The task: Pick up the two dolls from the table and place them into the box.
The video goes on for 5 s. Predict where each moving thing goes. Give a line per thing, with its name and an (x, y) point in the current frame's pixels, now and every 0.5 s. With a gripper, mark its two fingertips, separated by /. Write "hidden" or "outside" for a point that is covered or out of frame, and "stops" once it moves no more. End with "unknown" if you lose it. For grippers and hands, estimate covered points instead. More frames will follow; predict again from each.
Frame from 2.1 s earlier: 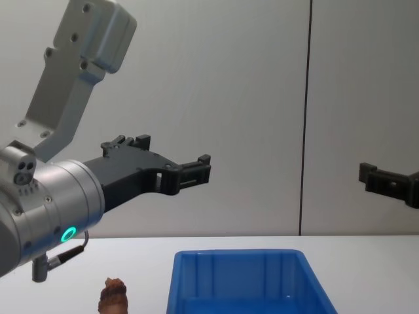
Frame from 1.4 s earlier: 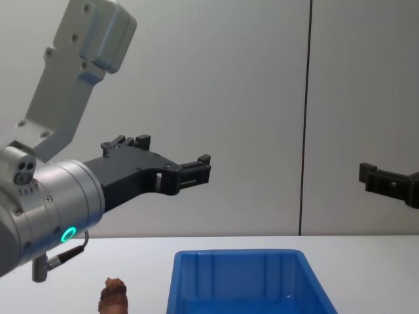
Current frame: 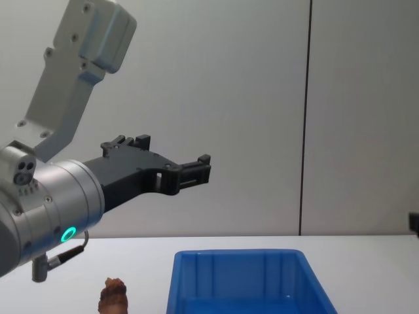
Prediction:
pink toy pig: hidden hidden hidden hidden hidden hidden hidden hidden hidden (319, 211) (274, 305)
right gripper: (412, 221)/(418, 209) outside outside outside outside outside outside outside outside (306, 220)/(331, 206) (265, 251)/(292, 235)

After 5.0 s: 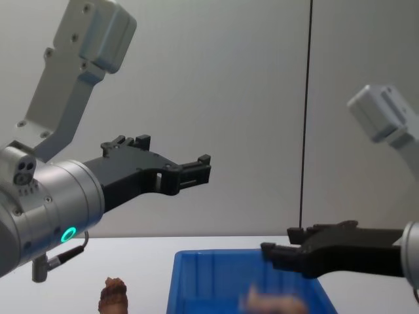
pink toy pig: (274, 305) (271, 306) (268, 308) stops
blue rounded toy: hidden hidden hidden hidden hidden hidden hidden (396, 311) (372, 291) (332, 256) (291, 236)
right gripper: (265, 251)/(292, 235) (288, 254)/(323, 237) (310, 256)/(353, 239) (336, 264)/(385, 247) (370, 298)/(416, 280) outside outside outside outside outside (286, 234)/(307, 226)

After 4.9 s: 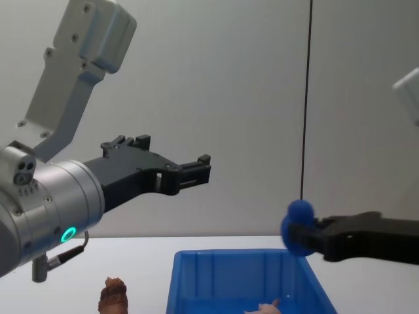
blue rounded toy: (299, 228) (258, 268) (228, 300) (240, 299) (245, 298) stops
left gripper: (145, 141)/(206, 162) (145, 141)/(206, 162) (145, 141)/(206, 162) (145, 141)/(206, 162) (142, 143)/(202, 164) (116, 156)/(179, 178) (77, 194)/(145, 212) (63, 243)/(131, 257) (66, 276)/(132, 288) (76, 299)/(139, 309) (82, 311)/(143, 313)
right gripper: (292, 233)/(310, 226) (264, 239)/(295, 226) (251, 241)/(293, 224) (295, 224)/(341, 209) (332, 217)/(380, 205) (351, 217)/(398, 205) (356, 217)/(404, 205) stops

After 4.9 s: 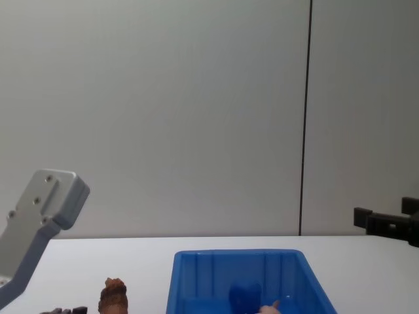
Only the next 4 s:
pink toy pig: (269, 310) (269, 310) (269, 310) (269, 310) (269, 310) (269, 310) (272, 310) (279, 311) (283, 311)
blue rounded toy: (245, 298) (245, 298) (245, 298) (245, 298) (245, 298) (245, 298) (252, 298) (271, 296) (282, 294)
brown toy lion: (113, 300) (116, 300) (118, 300) (119, 295) (122, 261) (150, 210) (190, 205) (227, 272) (249, 313)
left gripper: (82, 311)/(143, 313) outside outside (99, 309)/(122, 313) (103, 277)/(126, 287) (131, 223)/(155, 236) (169, 191)/(197, 206) (197, 193)/(235, 210) (215, 194)/(257, 213)

